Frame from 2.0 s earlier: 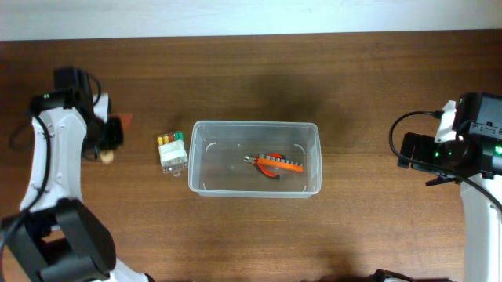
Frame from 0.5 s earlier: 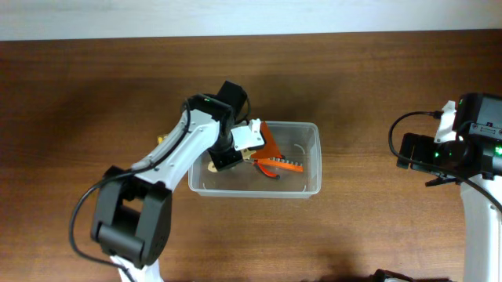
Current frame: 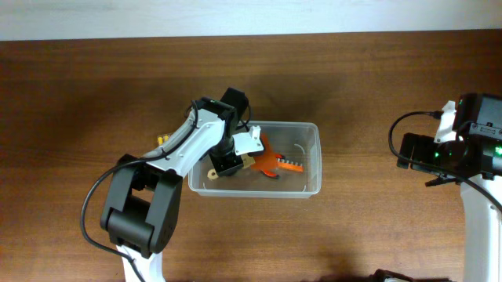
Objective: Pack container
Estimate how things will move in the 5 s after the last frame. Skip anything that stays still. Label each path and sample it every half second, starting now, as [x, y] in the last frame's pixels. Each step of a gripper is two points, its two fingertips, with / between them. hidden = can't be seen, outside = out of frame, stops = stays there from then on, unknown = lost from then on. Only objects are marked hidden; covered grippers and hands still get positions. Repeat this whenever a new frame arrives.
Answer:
orange scraper with wooden handle: [246, 159] [236, 163] stops
robot's left gripper: [225, 161]/[231, 176] [212, 133]/[231, 164] [106, 117]/[152, 111] [134, 143]/[171, 134] [153, 154]/[186, 148] [156, 154]/[189, 148] [156, 154]/[189, 148] [155, 154]/[187, 149] [150, 156]/[183, 151] [156, 156]/[177, 153] [154, 157]/[176, 155]

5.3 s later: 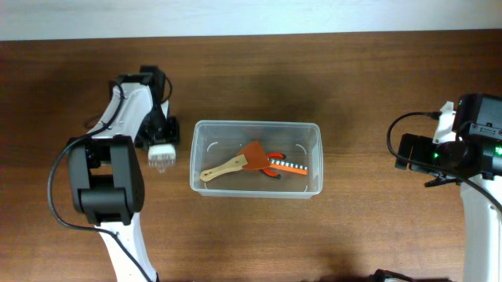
clear pack of colored pieces: [162, 149] [193, 107] [241, 150] [242, 158] [239, 162] [232, 155] [228, 151] stops
robot's left gripper: [151, 146]/[173, 144] [186, 93]/[209, 106] [245, 138]/[253, 160] [240, 154]/[247, 173] [234, 151]/[245, 177] [222, 123]/[240, 155] [124, 31]/[172, 45] [97, 63]/[144, 67] [98, 132]/[146, 132] [90, 153]/[136, 146] [85, 155]/[131, 147]
robot's right gripper: [400, 154]/[445, 164] [400, 154]/[445, 164] [400, 154]/[445, 164] [400, 154]/[445, 164] [400, 154]/[445, 164] [399, 148]/[445, 157] [397, 63]/[449, 61] [389, 95]/[438, 92] [374, 173]/[424, 170] [374, 185]/[422, 182] [367, 205]/[412, 201]

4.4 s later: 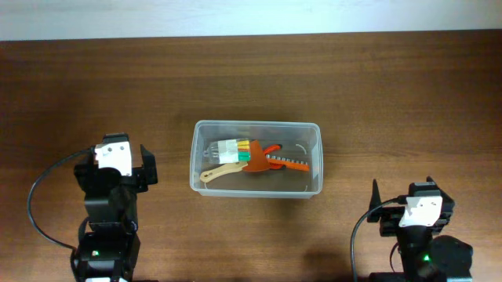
robot's left gripper: [92, 152]/[139, 146] [85, 155]/[131, 147] [84, 155]/[131, 147] [84, 155]/[131, 147] [84, 156]/[131, 147] [84, 156]/[131, 147] [84, 156]/[131, 147] [96, 184]/[144, 180] [115, 173]/[161, 172] [123, 179]/[166, 179] [127, 179]/[170, 179]
robot's right gripper: [375, 182]/[424, 179] [367, 203]/[413, 199] [366, 208]/[411, 203] [365, 195]/[412, 192] [355, 172]/[398, 171] stops

